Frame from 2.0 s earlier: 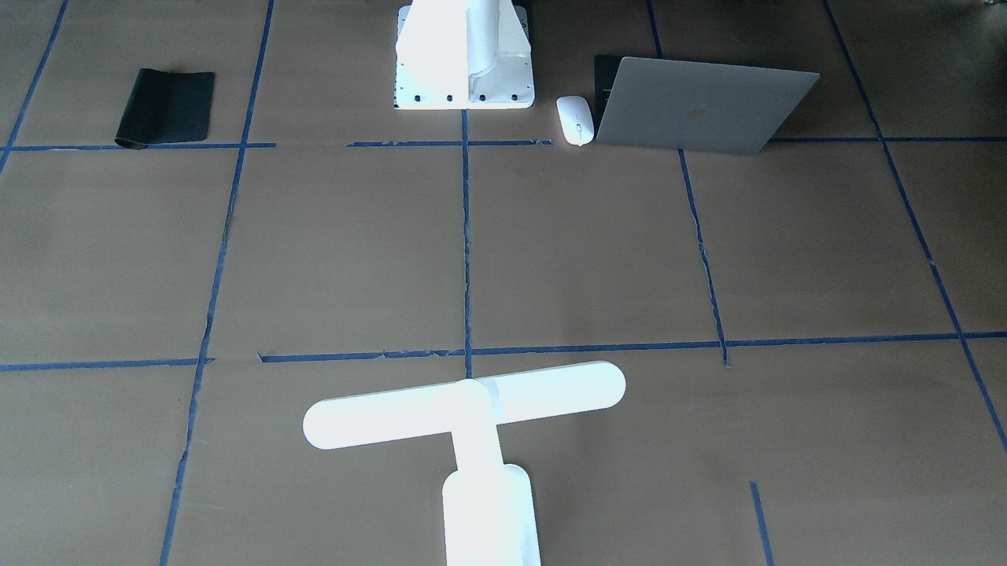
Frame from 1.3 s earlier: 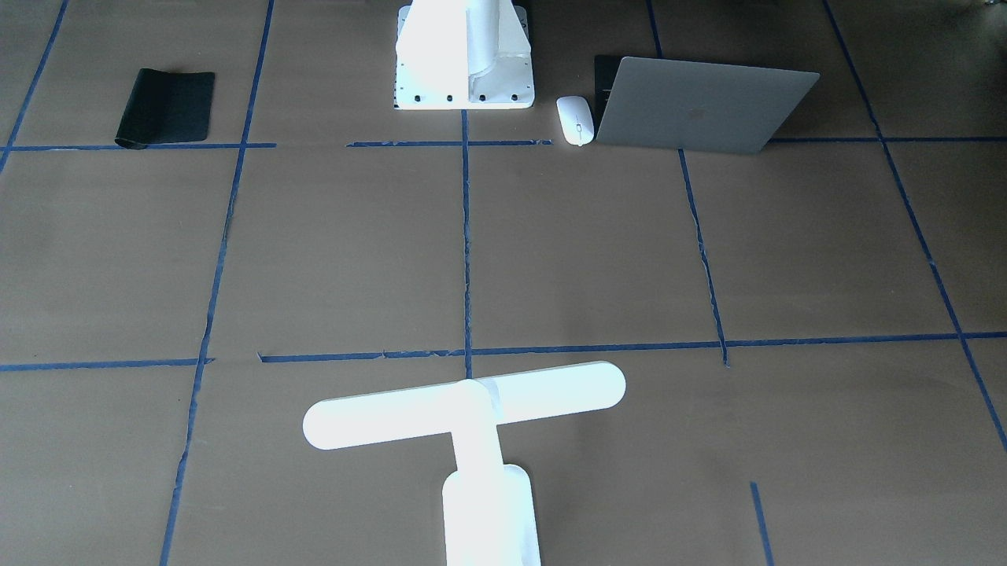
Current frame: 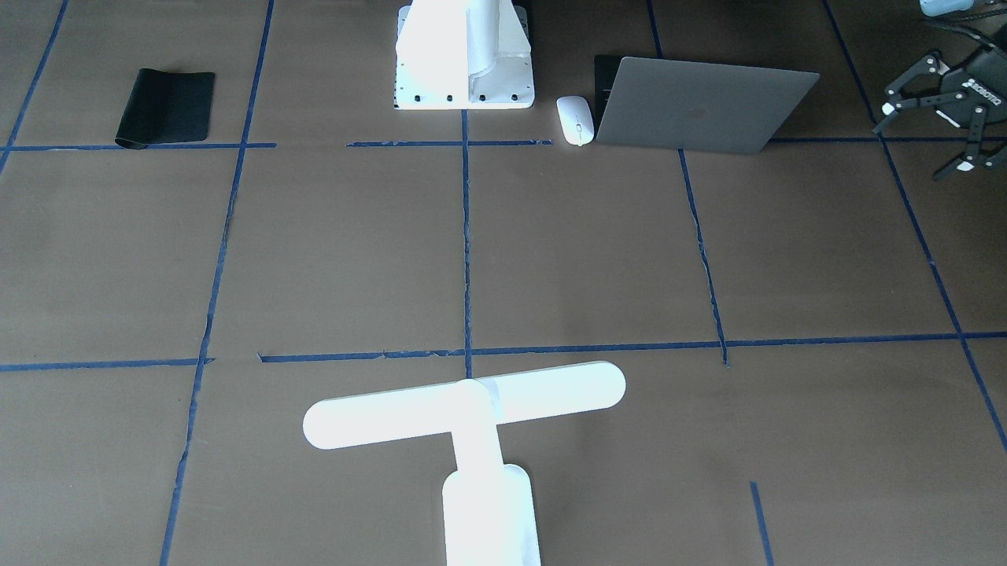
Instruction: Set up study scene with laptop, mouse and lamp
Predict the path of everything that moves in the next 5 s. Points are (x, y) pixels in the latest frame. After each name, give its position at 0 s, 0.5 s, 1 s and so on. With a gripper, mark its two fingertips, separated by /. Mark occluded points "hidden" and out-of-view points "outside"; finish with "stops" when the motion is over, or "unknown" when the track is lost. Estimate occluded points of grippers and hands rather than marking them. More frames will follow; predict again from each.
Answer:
grey laptop: (699, 104) (699, 104) (699, 104) (699, 104) (699, 104) (699, 103) (714, 120) (716, 147) (709, 176) (686, 227) (648, 272)
robot's left gripper: (930, 174)/(874, 132) (804, 127)/(769, 75) (726, 96)/(711, 42) (715, 96)/(705, 43) (710, 104)/(702, 57) (711, 95)/(709, 86) (743, 104)/(743, 101) (750, 115)/(750, 112) (733, 144)/(732, 141) (712, 202)/(711, 199) (675, 260)/(674, 257)

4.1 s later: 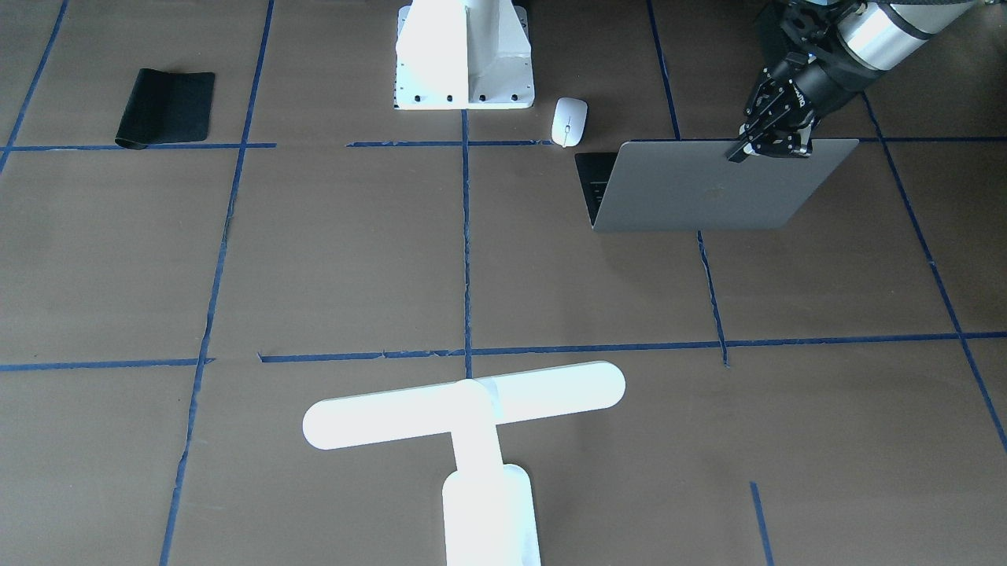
grey laptop: (707, 184) (678, 245) (635, 283) (593, 320) (561, 339) (535, 350) (527, 354) stops
robot's left gripper: (730, 159)/(729, 156) (701, 221)/(700, 218) (662, 274)/(661, 271) (612, 323)/(610, 319) (553, 361)/(552, 357) (541, 379)/(538, 367) (549, 375)/(543, 351) (601, 329)/(592, 302) (663, 302)/(650, 270) (753, 294)/(735, 260) (842, 272)/(802, 221)

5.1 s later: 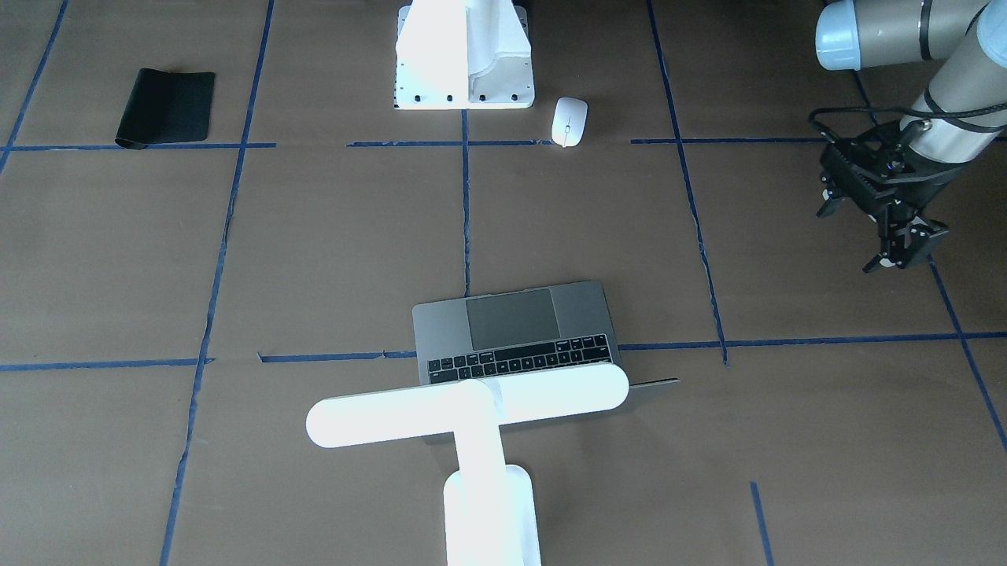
robot's left gripper: (866, 267)/(823, 217) (983, 251)/(921, 211) outside/(956, 184) outside/(957, 176) outside/(957, 174) stops
robot's right gripper: outside outside outside outside (26, 116)/outside (100, 124)/(52, 132) (128, 128)/(82, 133) (136, 122)/(97, 127) (116, 121)/(114, 121) (124, 121)/(119, 122) (136, 120)/(112, 123)

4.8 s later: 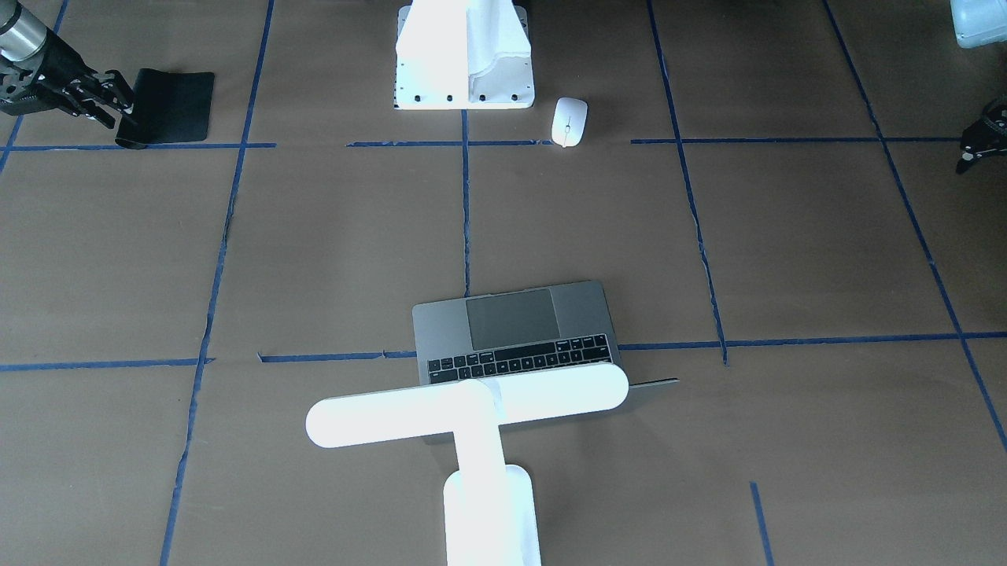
black mouse pad: (167, 107) (167, 107) (170, 117) (173, 127) (193, 155) (247, 217) (300, 278) (345, 334) (354, 359) (349, 371) (346, 379)
robot's right gripper: (136, 120)/(113, 123) (137, 122)/(113, 125) (135, 126)/(121, 128) (130, 130)/(129, 130) (144, 162)/(143, 162) (183, 219)/(183, 219) (249, 282)/(249, 282) (303, 351)/(303, 351) (331, 391)/(330, 391) (305, 394)/(304, 394) (287, 385)/(256, 381)

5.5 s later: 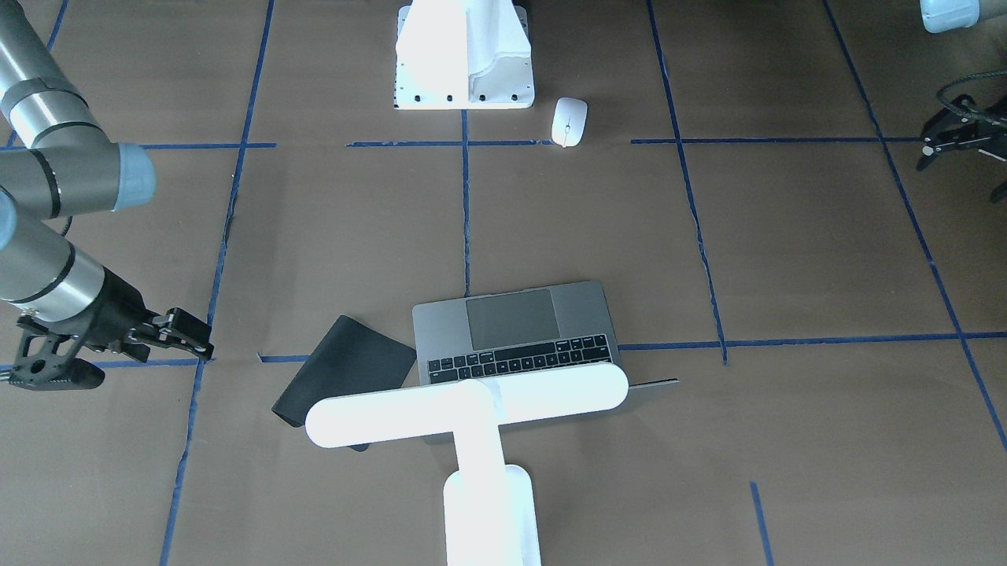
robot's left gripper: (987, 194)/(920, 166) (892, 189)/(832, 160) (802, 189)/(746, 166) (732, 176)/(680, 157) (664, 152)/(615, 136) (621, 129)/(574, 117) (601, 112)/(557, 101) (594, 113)/(550, 102) (586, 118)/(543, 107) (577, 122)/(546, 115) (576, 123)/(547, 116)
robot's right gripper: (212, 355)/(153, 357) (83, 307)/(21, 318) outside outside outside stops

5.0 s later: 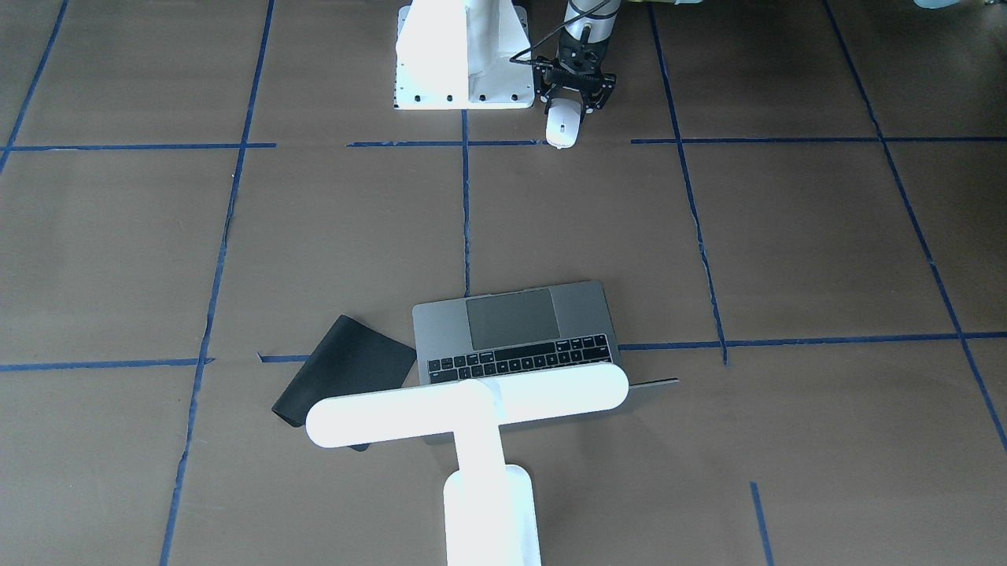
white computer mouse: (563, 123) (535, 155) (506, 188) (453, 237) (388, 295) (346, 334) (346, 341) (346, 347) stops
robot's left gripper: (576, 123)/(546, 115) (574, 135)/(542, 127) (535, 175)/(500, 168) (467, 240)/(431, 236) (394, 301)/(356, 300) (366, 330)/(327, 334) (359, 331)/(309, 337) (344, 314)/(283, 316) (340, 291)/(278, 290) (394, 265)/(336, 255) (503, 230)/(449, 211)

